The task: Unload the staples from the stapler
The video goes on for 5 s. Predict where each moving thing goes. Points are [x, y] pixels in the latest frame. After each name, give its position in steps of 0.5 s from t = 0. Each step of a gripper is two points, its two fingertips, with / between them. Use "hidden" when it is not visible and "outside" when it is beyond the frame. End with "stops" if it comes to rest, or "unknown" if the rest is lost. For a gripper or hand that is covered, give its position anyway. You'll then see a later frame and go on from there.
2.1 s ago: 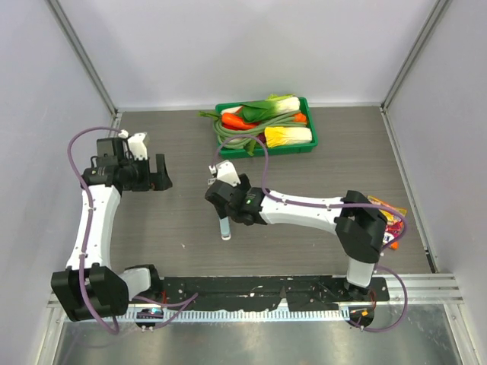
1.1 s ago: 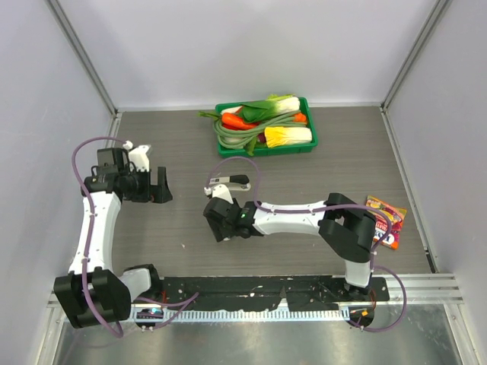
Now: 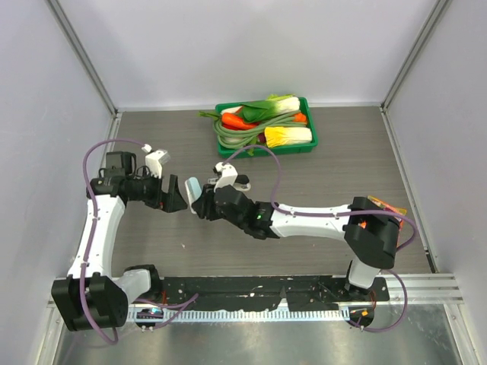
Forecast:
light blue stapler: [193, 195] [194, 192] [194, 189] [198, 189] [203, 194] [209, 201] [213, 204] [210, 196] [198, 176] [200, 185] [187, 186]
robot's left gripper: [169, 199]/[187, 205] [180, 198]/[194, 207] [187, 203]/[192, 206] [186, 204]/[188, 205] [185, 205]/[186, 206] [185, 207]/[186, 209] [184, 202]/[185, 203] [187, 201]/[189, 203] [185, 204]/[192, 210] [146, 162]/[157, 163] [149, 168]/[161, 168]
robot's right gripper: [194, 204]/[202, 203] [192, 197]/[199, 197] [190, 199]/[196, 199] [194, 205]/[200, 206] [200, 211]/[206, 211] [213, 220]/[219, 217] [220, 219]/[225, 215] [219, 214]/[225, 210] [201, 188]/[208, 183] [204, 196]/[211, 192] [179, 193]/[185, 189]

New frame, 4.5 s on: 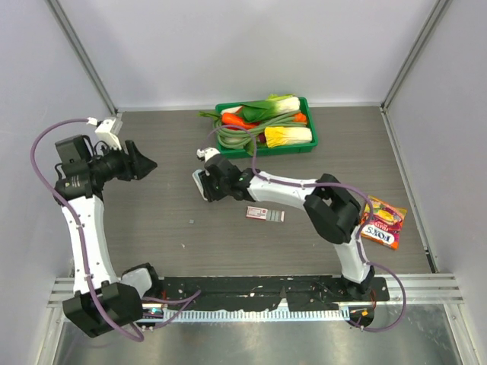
light blue stapler: [201, 185] [188, 186] [175, 188] [173, 188] [173, 188] [174, 188] [174, 188] [174, 188] [174, 188] hidden [174, 188]
beige and black stapler: hidden hidden [229, 183] hidden [229, 183] [229, 183] [229, 183] [228, 183] [226, 184] [224, 182] [221, 173]
robot's left gripper: [145, 162]/[157, 163] [149, 168]/[161, 168] [150, 166]/[162, 164] [151, 168]/[163, 166] [152, 172]/[166, 171] [162, 181]/[178, 182] [162, 184]/[179, 186] [163, 185]/[180, 187] [170, 188]/[187, 191] [191, 193]/[202, 199] [207, 197]/[217, 205]
robot's right gripper: [205, 196]/[212, 192] [179, 192]/[186, 188] [176, 197]/[184, 192] [178, 202]/[191, 194] [217, 178]/[229, 164] [228, 183]/[238, 167] [229, 189]/[238, 173] [233, 188]/[238, 179] [228, 186]/[232, 180] [228, 185]/[235, 182] [224, 180]/[230, 179]

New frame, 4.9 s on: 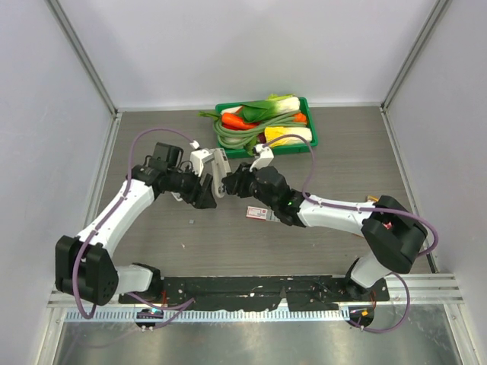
beige and black stapler: [221, 173] [220, 173] [219, 173] [226, 182] [237, 191] [245, 199] [243, 194] [220, 180] [205, 173] [200, 171] [204, 176]
robot's left gripper: [207, 197]/[216, 205] [208, 193]/[220, 203] [212, 195]/[217, 199] [201, 196]/[203, 198] [202, 195]/[204, 198] [204, 191]/[205, 195] [206, 188]/[210, 195] [188, 166]/[201, 176] [168, 165]/[186, 172] [169, 173]/[186, 179] [160, 176]/[177, 180]
robot's right gripper: [224, 180]/[230, 179] [221, 181]/[227, 181] [219, 183]/[225, 183] [227, 193]/[232, 192] [243, 211]/[249, 209] [254, 222]/[259, 220] [246, 211]/[251, 209] [218, 176]/[225, 174] [212, 186]/[218, 182] [203, 177]/[209, 172] [200, 178]/[213, 168]

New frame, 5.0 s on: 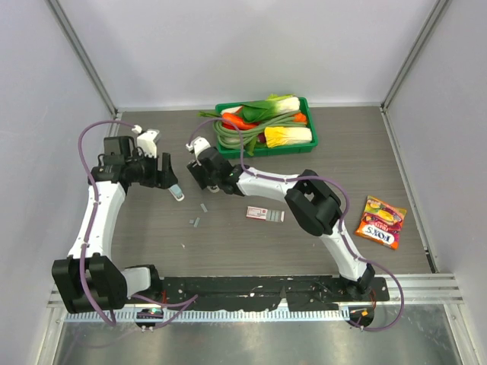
grey staple strip: [203, 208] hidden hidden hidden hidden hidden hidden hidden hidden [210, 190] [207, 192]
robot's left gripper: [160, 176]/[177, 180] [159, 183]/[177, 190] [155, 197]/[172, 206] [154, 198]/[171, 207] [154, 198]/[171, 207] [154, 199]/[171, 208] [154, 200]/[171, 209] [155, 200]/[172, 209] [161, 178]/[180, 196] [175, 166]/[186, 196] [189, 181]/[191, 193]
robot's right gripper: [200, 178]/[213, 168] [206, 191]/[220, 181] [201, 216]/[214, 204] [198, 217]/[211, 206] [201, 216]/[211, 207] [204, 213]/[211, 207] [206, 210]/[211, 206] [207, 208]/[207, 207] [208, 199]/[209, 198] [214, 193]/[214, 193] [212, 198]/[213, 198]

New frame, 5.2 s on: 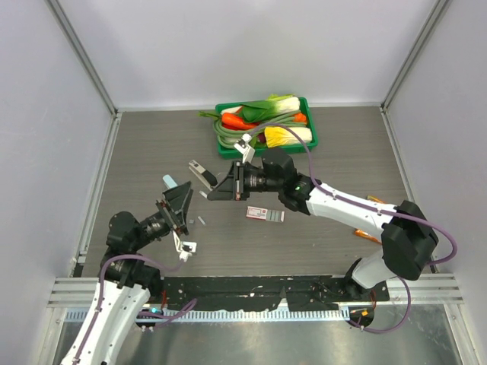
grey staple strip: [203, 194] [200, 192] [198, 194] [197, 195] [195, 194] [195, 193] hidden [205, 213] [209, 217] [211, 222] [210, 222]
robot's left gripper: [191, 183]/[193, 190] [195, 186]/[196, 193] [196, 187]/[197, 192] [195, 187]/[196, 191] [194, 188]/[195, 190] [190, 186]/[190, 189] [193, 206]/[193, 210] [204, 215]/[204, 219] [208, 220]/[208, 224] [209, 223]/[209, 227] [209, 225]/[208, 229]
robot's right gripper: [209, 198]/[210, 198] [206, 195]/[206, 195] [202, 198]/[203, 198] [201, 199]/[202, 199] [199, 198]/[200, 198] [205, 186]/[211, 187] [231, 187]/[239, 180] [217, 231]/[220, 214] [210, 231]/[213, 213] [209, 228]/[211, 214] [210, 225]/[210, 220]

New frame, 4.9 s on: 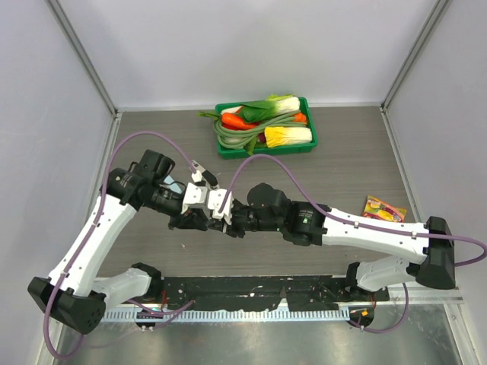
red and white staple box: hidden hidden [265, 214] [265, 214] [265, 214] [265, 214] [265, 214] [258, 217] [251, 222] stops
grey staple strip: [209, 223] [214, 217] [263, 203] [305, 191] [315, 189] [316, 190] [314, 191] [313, 191] [311, 194] [306, 198] [291, 211]
robot's left gripper: [209, 225]/[208, 229] [207, 216]/[206, 238] [221, 189]/[230, 212] [252, 189]/[260, 206] [267, 193]/[274, 205] [269, 203]/[274, 213] [267, 206]/[271, 214] [261, 210]/[264, 216] [252, 217]/[256, 221] [248, 213]/[258, 223] [239, 191]/[249, 198]
robot's right gripper: [209, 225]/[210, 220] [217, 219]/[218, 215] [264, 205]/[267, 202] [310, 192]/[314, 191] [313, 192]/[317, 191] [313, 194]/[317, 192] [311, 194]/[315, 193] [310, 194]/[315, 193] [309, 197]/[313, 195] [305, 201]/[308, 200] [291, 213]/[294, 212]

